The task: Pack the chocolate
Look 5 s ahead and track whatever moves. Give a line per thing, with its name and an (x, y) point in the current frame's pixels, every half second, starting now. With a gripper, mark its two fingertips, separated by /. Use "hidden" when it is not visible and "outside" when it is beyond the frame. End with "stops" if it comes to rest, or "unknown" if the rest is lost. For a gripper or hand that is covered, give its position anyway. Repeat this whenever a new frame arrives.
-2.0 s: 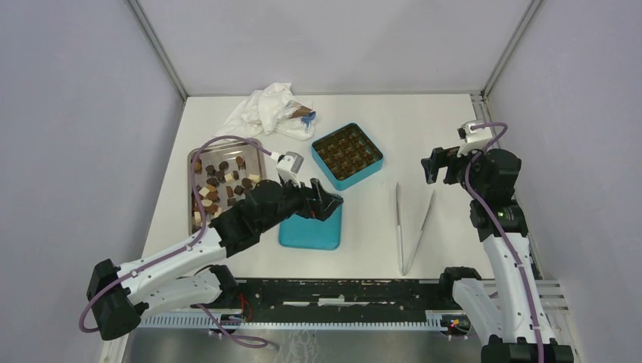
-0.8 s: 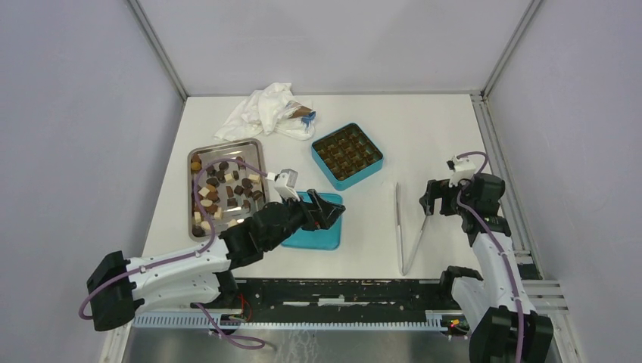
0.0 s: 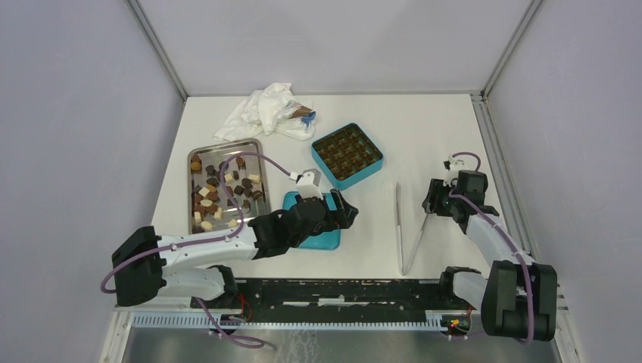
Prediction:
metal tongs with white handle: (410, 228) (418, 228) (420, 217) (407, 203) (402, 195) stops
robot's left gripper: (333, 212)/(356, 209) (341, 215)/(364, 214) (355, 222)/(372, 228) (365, 216)/(375, 233) (383, 208)/(390, 224) (386, 205)/(392, 220) (377, 204)/(385, 220) (386, 212)/(394, 232) (399, 216)/(407, 237) (407, 204)/(418, 221) (411, 200)/(421, 215)
robot's right gripper: (423, 203)/(437, 204) (429, 204)/(431, 205) (433, 193)/(433, 193) (414, 171)/(414, 171) (400, 163)/(400, 163) (399, 159)/(399, 159) (398, 159)/(398, 159) (394, 162)/(394, 162) (393, 163)/(393, 163) (397, 156)/(397, 156) (399, 158)/(399, 158)

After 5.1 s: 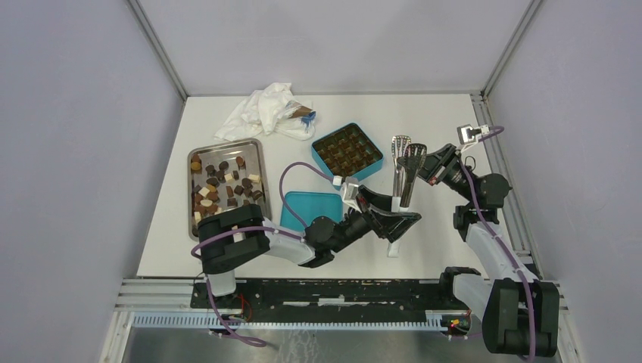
metal tongs with white handle: (402, 191) (403, 190) (402, 190) (392, 188) (379, 186) (378, 186) (384, 187) stops
robot's left gripper: (411, 200)/(421, 215) (411, 200)/(420, 212) (411, 199)/(417, 208) (400, 194)/(406, 200) (381, 189)/(383, 190) (388, 195)/(389, 197) (395, 198)/(396, 199) stops
robot's right gripper: (399, 157)/(399, 157) (402, 157)/(402, 157) (403, 157)/(403, 157) (401, 159)/(402, 157) (399, 170)/(406, 156) (384, 176)/(389, 168) (379, 173)/(382, 169) (384, 171)/(384, 171) stops

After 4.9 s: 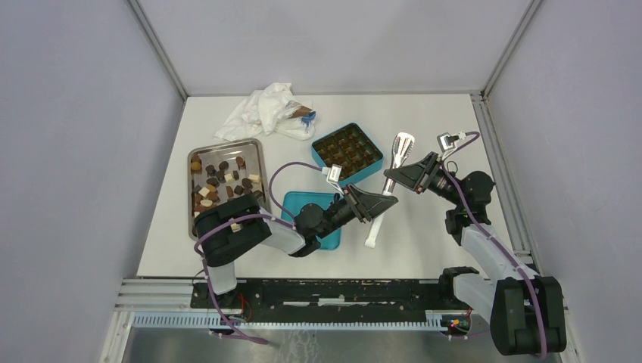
metal tongs with white handle: (388, 187) (388, 187) (388, 187) (384, 186) (384, 185) (385, 185) (377, 185) (358, 179) (329, 173) (290, 169) (250, 176)
robot's left gripper: (396, 197)/(398, 199) (395, 197)/(398, 199) (396, 196)/(398, 198) (384, 195)/(386, 195) (393, 196)/(394, 197) (394, 197)/(395, 197) (391, 197)/(392, 198) (360, 187)/(362, 186) (332, 184)/(340, 182) (287, 176)/(297, 172) (243, 179)/(255, 175)
robot's right gripper: (385, 170)/(385, 171) (385, 170)/(385, 170) (385, 169)/(386, 170) (386, 172)/(391, 167) (385, 170)/(387, 168) (385, 169)/(386, 169) (386, 173)/(390, 167) (401, 172)/(412, 159) (402, 179)/(415, 166) stops

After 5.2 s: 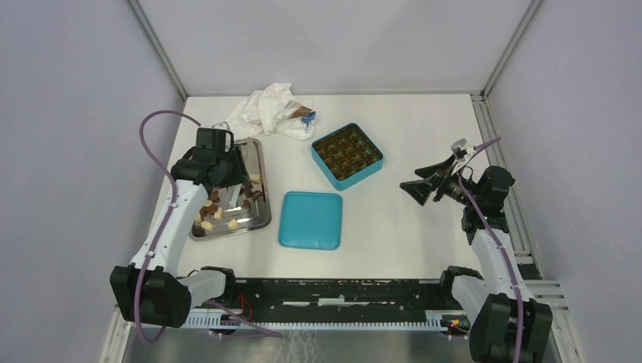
metal tongs with white handle: (237, 180) (234, 180) (233, 180) (234, 181) (235, 182) (235, 181) (235, 180) (233, 177) (256, 170) (296, 161) (327, 153)
robot's left gripper: (235, 180)/(248, 177) (229, 183)/(242, 180) (229, 181)/(242, 179) (231, 186)/(243, 185) (232, 189)/(243, 187) (233, 184)/(243, 182) (233, 183)/(242, 181) (232, 179)/(241, 177) (246, 173)/(255, 172) (300, 175)/(308, 175) (325, 160)/(333, 161)

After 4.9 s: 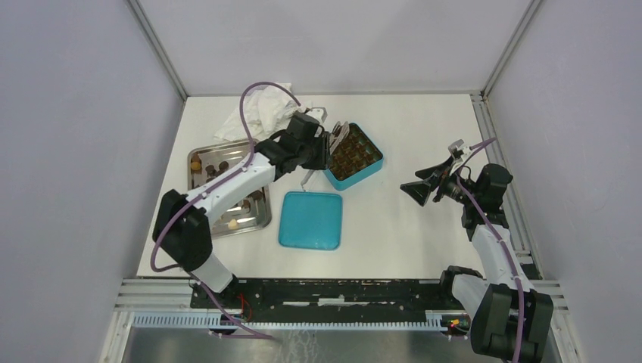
metal tongs with white handle: (325, 154) (343, 146) (341, 148) (340, 149) (340, 149) (315, 156) (285, 164) (256, 174) (250, 180) (252, 183) (257, 179)
robot's left gripper: (323, 162)/(331, 162) (339, 152)/(347, 153) (337, 152)/(345, 154) (336, 153)/(344, 155) (334, 153)/(344, 155) (334, 150)/(343, 152) (305, 163)/(313, 164) (252, 184)/(260, 183) (246, 197)/(253, 196) (250, 197)/(257, 197) (259, 186)/(266, 186)
robot's right gripper: (402, 185)/(415, 172) (402, 184)/(416, 172) (402, 184)/(416, 172) (402, 184)/(416, 172) (402, 184)/(416, 172) (402, 184)/(416, 172) (402, 184)/(415, 172) (402, 184)/(416, 172) (402, 185)/(415, 172) (400, 187)/(413, 172) (378, 212)/(383, 184)

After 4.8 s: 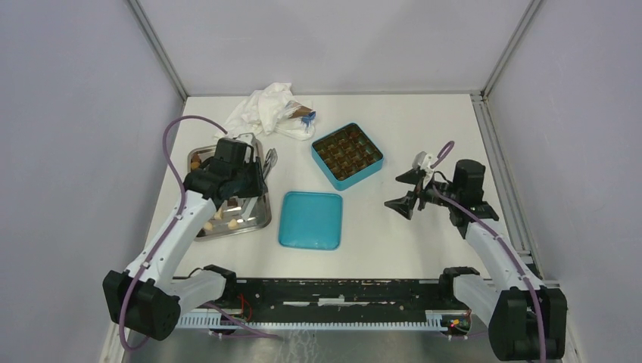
metal tongs with white handle: (259, 181) (254, 175) (242, 176) (234, 178) (234, 178) (234, 178) (235, 180) (234, 182) (230, 185) (225, 188) (225, 190)
robot's left gripper: (260, 190)/(266, 189) (254, 182)/(261, 181) (239, 181)/(246, 179) (234, 184)/(241, 182) (233, 184)/(240, 182) (235, 184)/(242, 182) (237, 186)/(243, 185) (236, 187)/(242, 185) (233, 190)/(239, 188) (228, 192)/(235, 190) (227, 194)/(234, 192)
robot's right gripper: (385, 202)/(395, 179) (352, 221)/(350, 194) (286, 198)/(291, 188) (264, 191)/(271, 189) (264, 190)/(270, 189) (265, 191)/(267, 191) (270, 187)/(271, 187) (261, 189)/(262, 188) (256, 205)/(256, 204) (259, 205)/(259, 205) (265, 203)/(265, 203)

